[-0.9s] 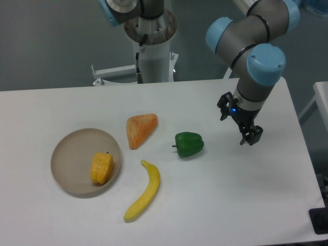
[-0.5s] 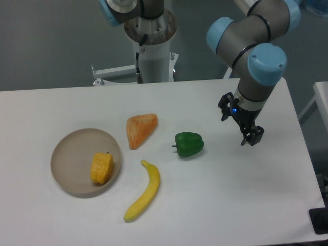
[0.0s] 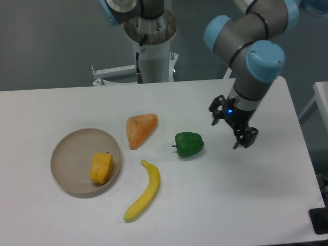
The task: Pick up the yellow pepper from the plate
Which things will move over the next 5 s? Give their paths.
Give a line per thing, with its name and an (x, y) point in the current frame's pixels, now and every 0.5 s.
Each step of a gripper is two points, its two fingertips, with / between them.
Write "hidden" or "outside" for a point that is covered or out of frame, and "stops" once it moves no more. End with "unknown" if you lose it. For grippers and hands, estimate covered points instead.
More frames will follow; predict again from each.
yellow pepper: (102, 168) (102, 168) (102, 168) (102, 168) (102, 168) (99, 167) (113, 156) (150, 138) (192, 124) (216, 123) (218, 131)
gripper: (236, 146)/(216, 125) (171, 147)/(147, 130) (138, 153)/(110, 143) (115, 159)/(88, 152) (110, 162)/(84, 154) (101, 161)/(98, 160) (104, 149)/(104, 149) (149, 129)/(149, 129) (198, 116)/(198, 116) (221, 117)/(221, 117) (225, 124)/(225, 124)

